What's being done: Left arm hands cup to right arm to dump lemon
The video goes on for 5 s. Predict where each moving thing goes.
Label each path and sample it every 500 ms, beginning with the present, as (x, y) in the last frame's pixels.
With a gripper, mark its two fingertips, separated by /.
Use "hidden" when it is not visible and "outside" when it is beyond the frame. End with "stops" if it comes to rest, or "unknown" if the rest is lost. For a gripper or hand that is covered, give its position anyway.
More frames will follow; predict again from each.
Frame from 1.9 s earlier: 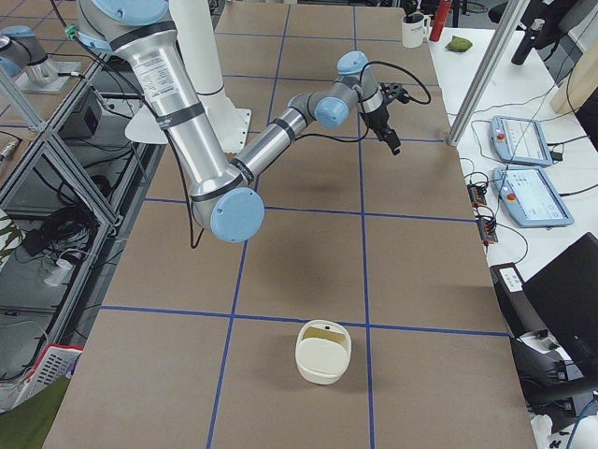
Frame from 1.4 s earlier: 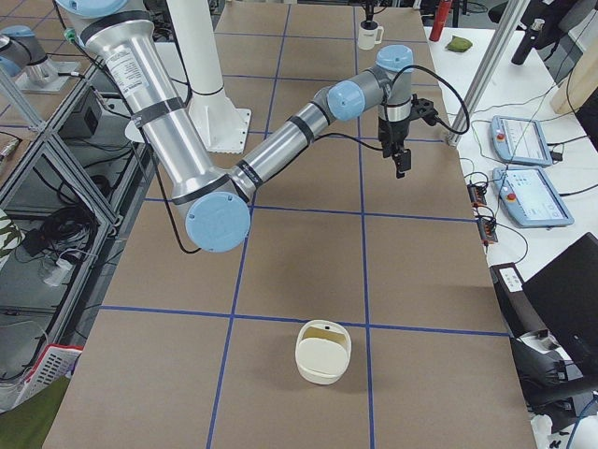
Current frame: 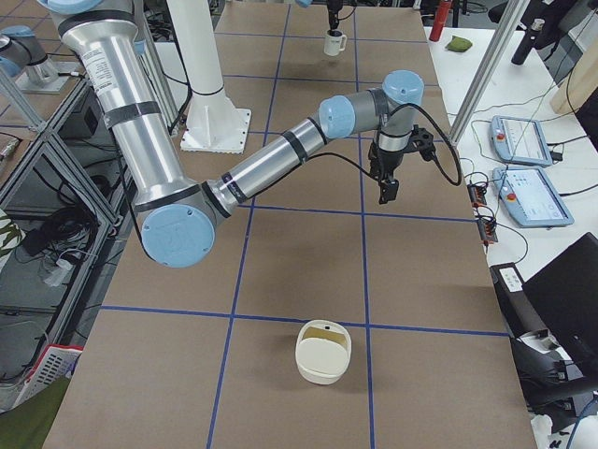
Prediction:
robot's left gripper: (330, 40)/(330, 41) (326, 46)/(326, 47) (323, 39)/(325, 45) (331, 24)/(332, 32) outside/(343, 9) outside/(344, 3) stops
robot's right gripper: (373, 178)/(382, 203) (370, 179)/(379, 204) (369, 188)/(378, 213) (365, 204)/(373, 228) (358, 218)/(365, 245) (344, 235)/(349, 265) (340, 256)/(344, 286) (332, 268)/(335, 300) (331, 275)/(334, 308) (329, 279)/(333, 313) (329, 280)/(334, 313)

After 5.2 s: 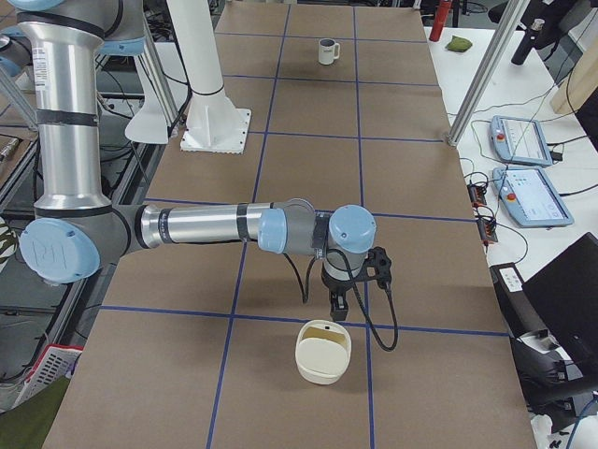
robot's right gripper: (330, 280)/(335, 314) (332, 280)/(336, 313) (331, 280)/(335, 314) (332, 285)/(337, 319) (337, 291)/(343, 325) (338, 286)/(342, 320) stops

